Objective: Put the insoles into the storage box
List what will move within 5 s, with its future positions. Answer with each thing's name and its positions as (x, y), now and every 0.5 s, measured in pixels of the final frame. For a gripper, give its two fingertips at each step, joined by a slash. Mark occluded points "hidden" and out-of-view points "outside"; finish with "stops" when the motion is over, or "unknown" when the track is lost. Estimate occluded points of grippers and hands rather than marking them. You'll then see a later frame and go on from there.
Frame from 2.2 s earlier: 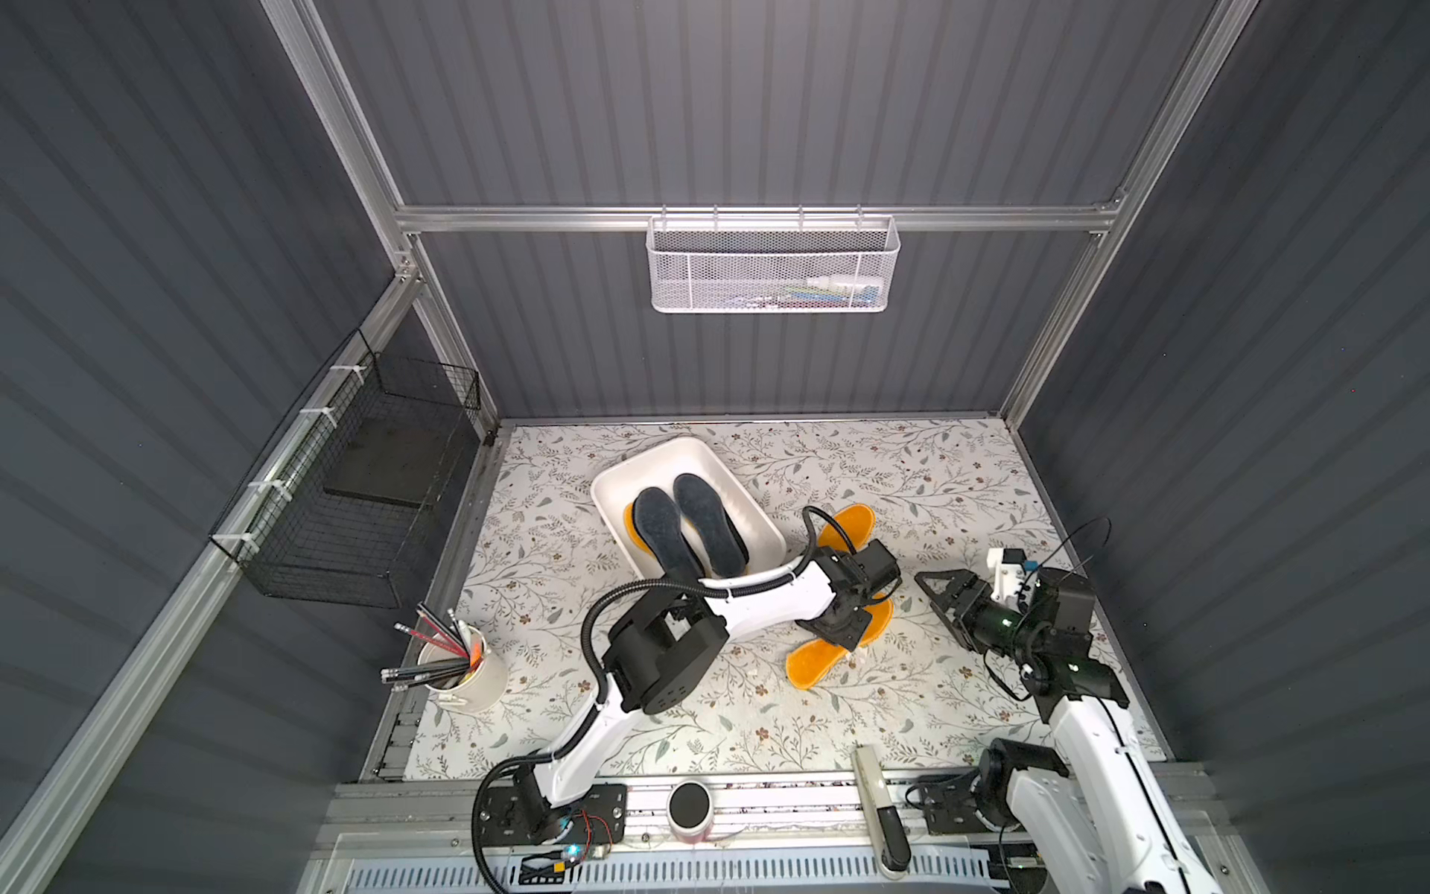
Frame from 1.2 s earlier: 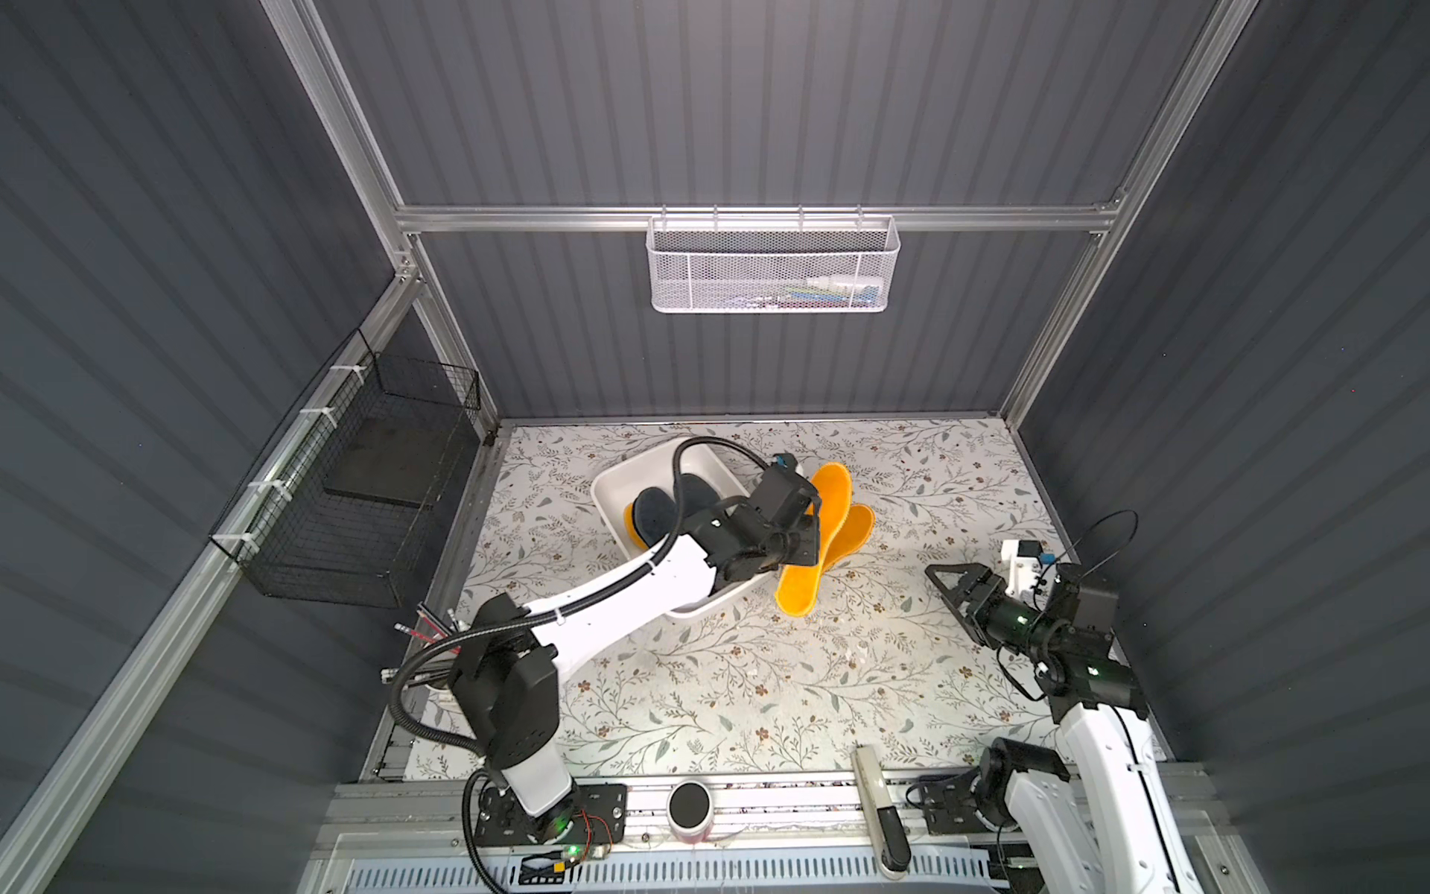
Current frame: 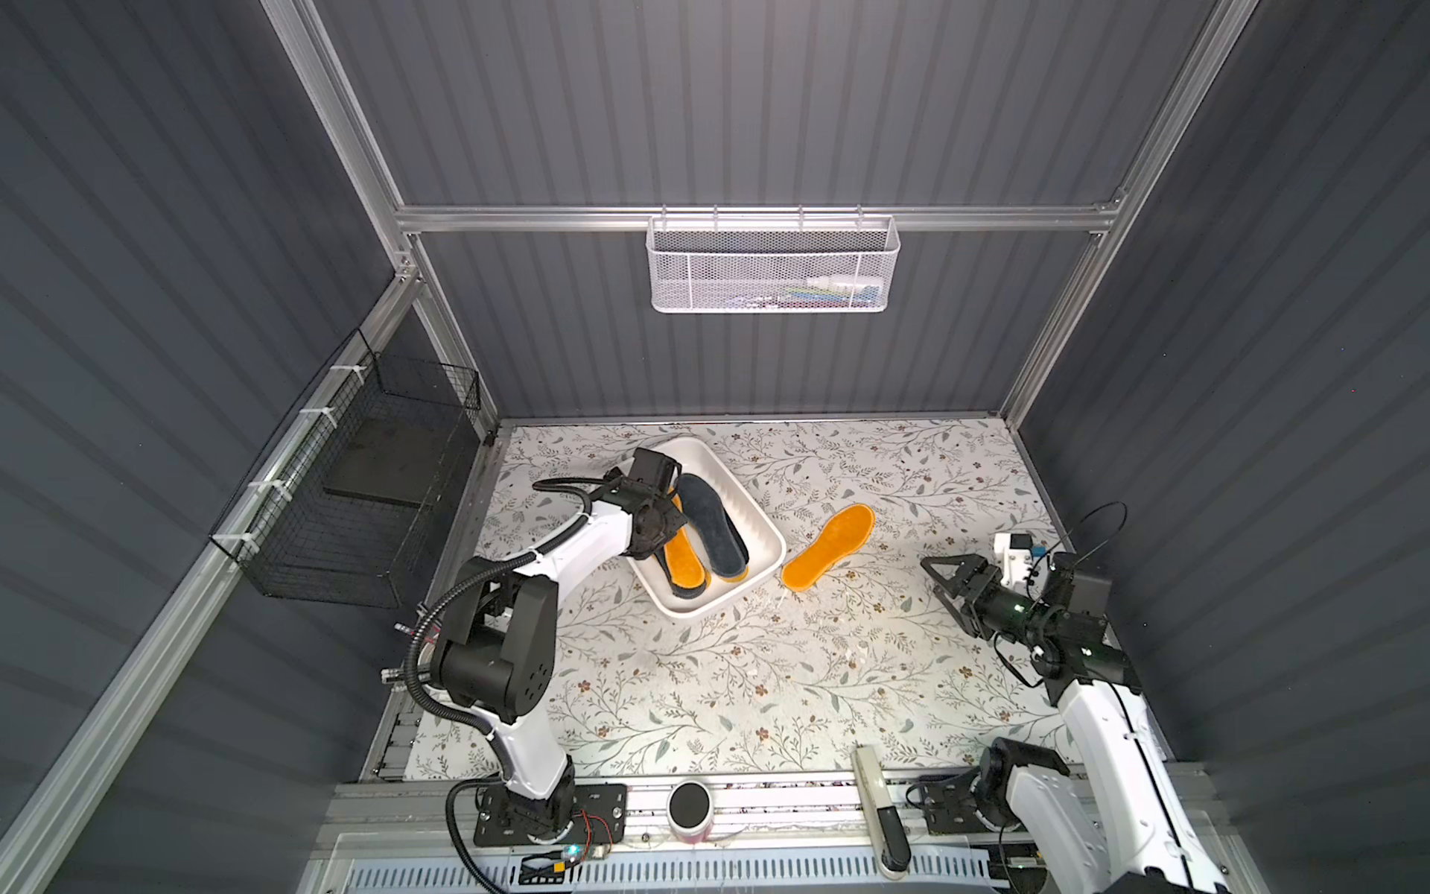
robot's left gripper: (661, 532)/(663, 530) (658, 540)/(659, 539) (656, 542)/(658, 541) (658, 546)/(660, 544) (652, 550)/(662, 541) (649, 534)/(665, 521) (652, 527)/(673, 509) (651, 515)/(695, 489) stops
robot's right gripper: (924, 562)/(935, 588) (922, 563)/(933, 589) (922, 561)/(933, 588) (922, 562)/(932, 589) (921, 563)/(931, 590) (920, 563)/(930, 590) (911, 562)/(922, 593) (834, 518)/(851, 549) (796, 525)/(815, 554) (798, 549)/(821, 576) (825, 574)/(858, 586)

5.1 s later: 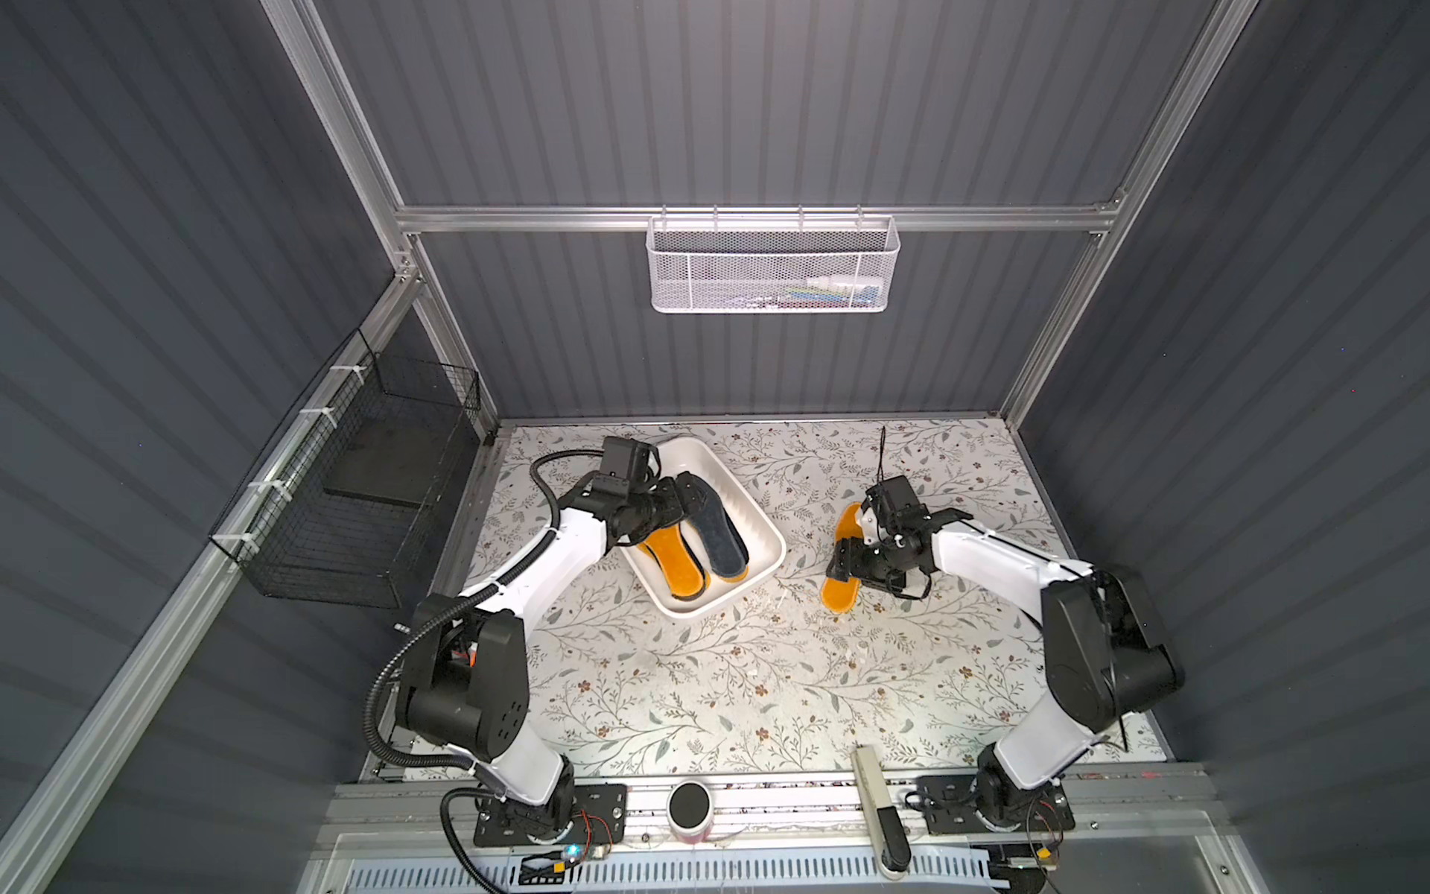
orange insole: (849, 554) (849, 554) (849, 557) (851, 557) (853, 557) (847, 545) (837, 525) (827, 505) (803, 509) (775, 519) (773, 516)
robot's left gripper: (660, 519)/(704, 496) (661, 519)/(705, 496) (661, 520)/(705, 497) (662, 521)/(705, 498) (661, 521)/(705, 498) (661, 522)/(705, 499) (668, 521)/(710, 498) (730, 514)/(770, 506) (742, 510)/(777, 508) (751, 509)/(769, 508) (760, 506)/(774, 505)
robot's right gripper: (828, 573)/(862, 581) (847, 553)/(883, 568) (838, 551)/(870, 567) (843, 558)/(869, 569) (850, 563)/(865, 568) (853, 566)/(857, 567) (856, 536)/(858, 536) (835, 510)/(836, 510) (784, 525)/(786, 525) stops

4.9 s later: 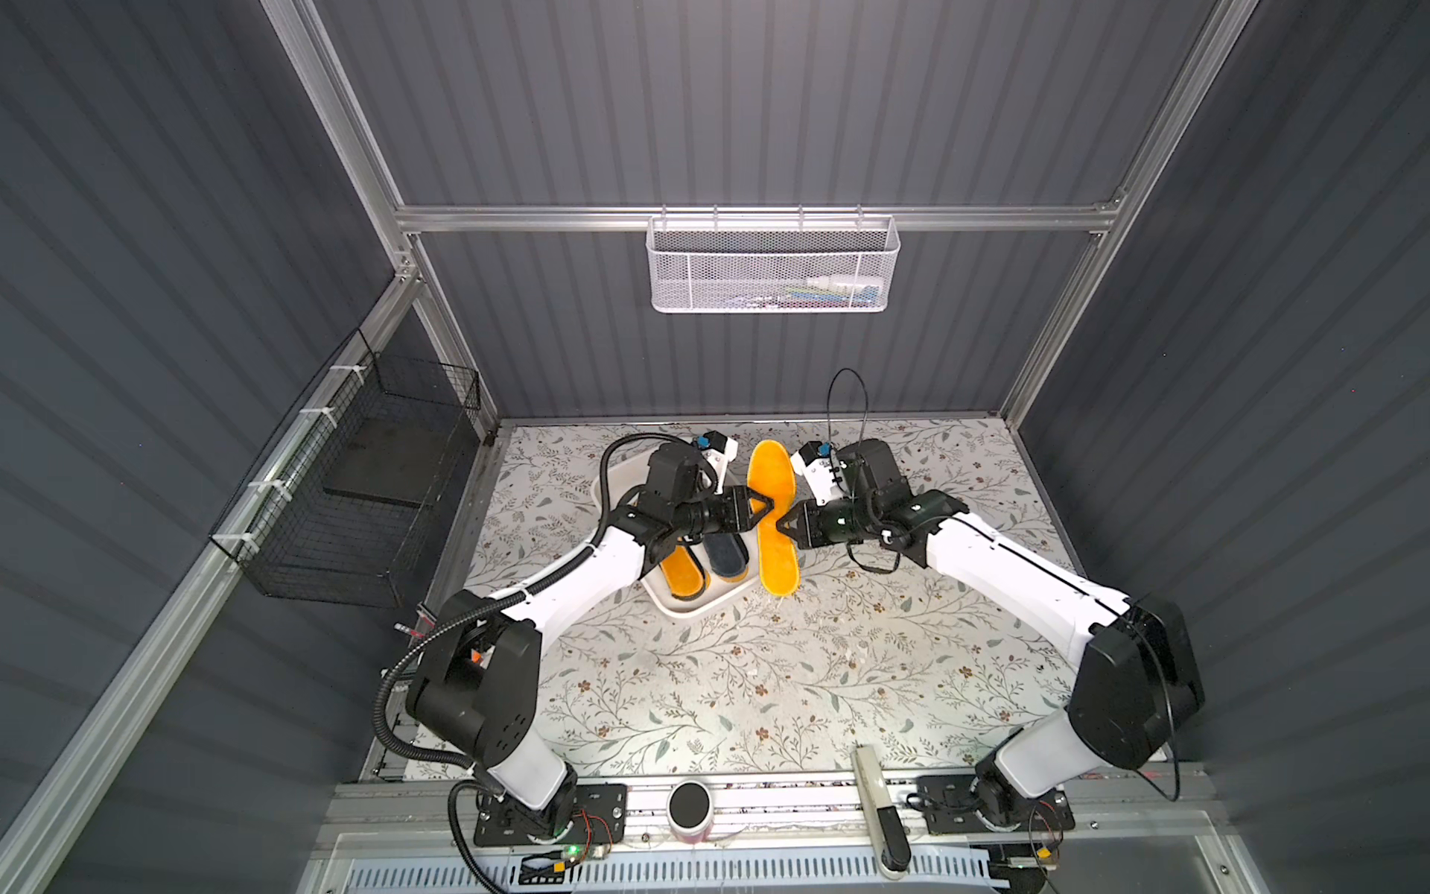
orange insole: (773, 516) (773, 514) (748, 527) (709, 498) (704, 501) (708, 512) (711, 519) stops
robot's left gripper: (759, 506)/(774, 505) (766, 506)/(768, 506) (738, 517)/(739, 516) (685, 483)/(686, 482) (694, 493)/(695, 492) (700, 506)/(700, 505) (702, 511)/(703, 510) (699, 518)/(706, 509) (696, 518)/(706, 505) (690, 520)/(703, 506) (682, 521)/(697, 507)
robot's right gripper: (777, 526)/(779, 526) (776, 525)/(780, 524) (775, 516)/(795, 514) (790, 510)/(813, 507) (797, 520)/(820, 518) stops

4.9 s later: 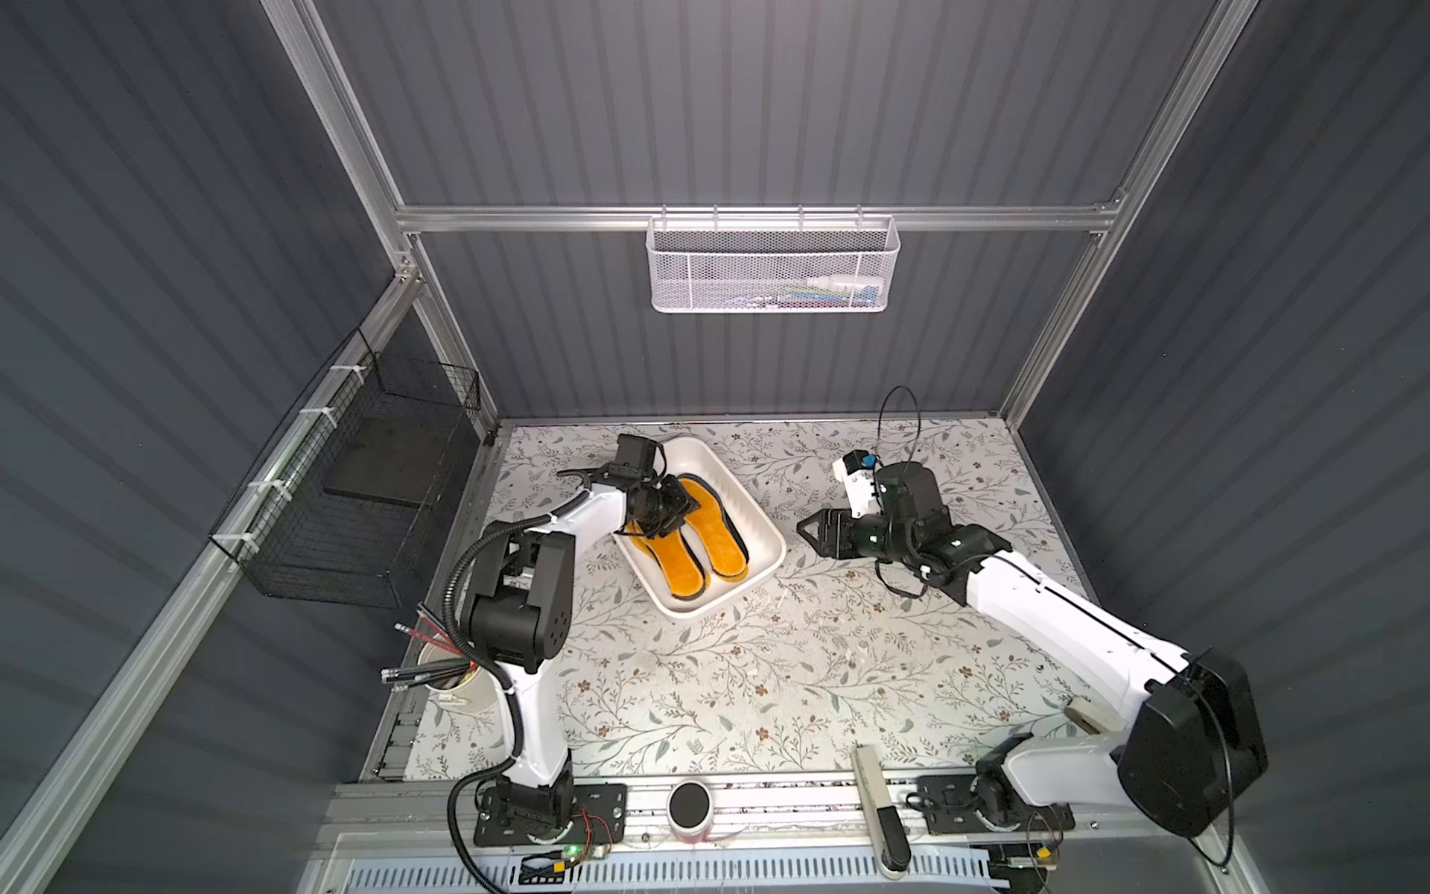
robot's left gripper: (684, 520)/(699, 506) (681, 523)/(696, 508) (674, 525)/(691, 510) (683, 519)/(702, 503) (669, 500)/(710, 477) (597, 512)/(654, 508) (582, 534)/(639, 532) (583, 531)/(638, 532) stops
robot's right gripper: (798, 527)/(823, 526) (799, 531)/(824, 530) (799, 531)/(825, 531) (799, 531)/(825, 531) (825, 548)/(855, 547) (888, 547)/(924, 552) (914, 520)/(950, 525) (925, 536)/(961, 538) (929, 526)/(974, 529) stops

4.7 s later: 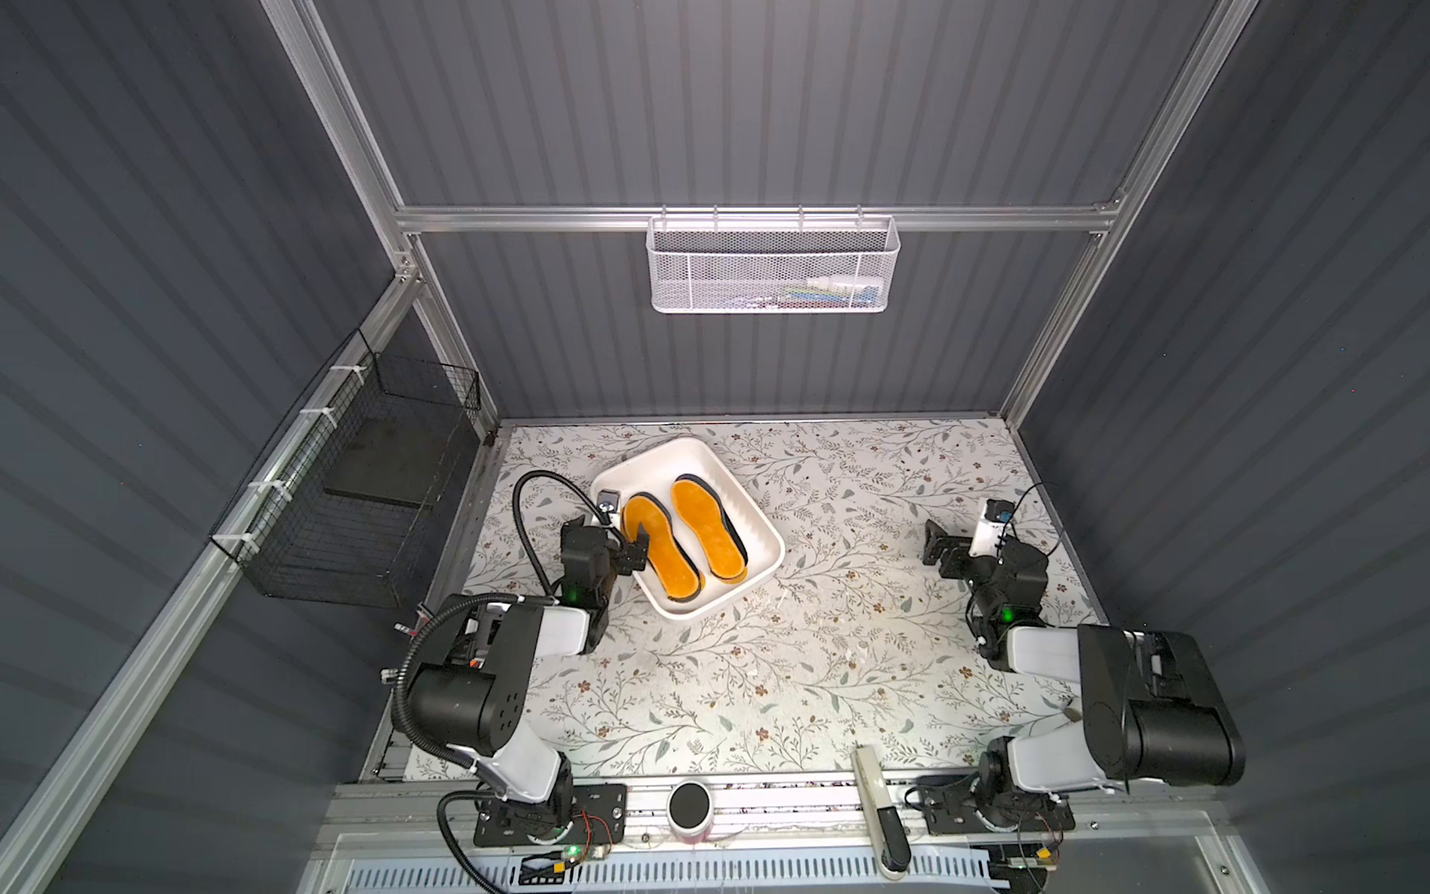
robot's left gripper: (585, 519)/(637, 526) (576, 526)/(630, 531) (572, 528)/(625, 531) (570, 529)/(625, 532) (570, 529)/(624, 532) (569, 530)/(624, 533) (550, 512)/(609, 511) (531, 537)/(588, 528) (538, 552)/(593, 545) (560, 538)/(614, 533) (580, 532)/(633, 535)

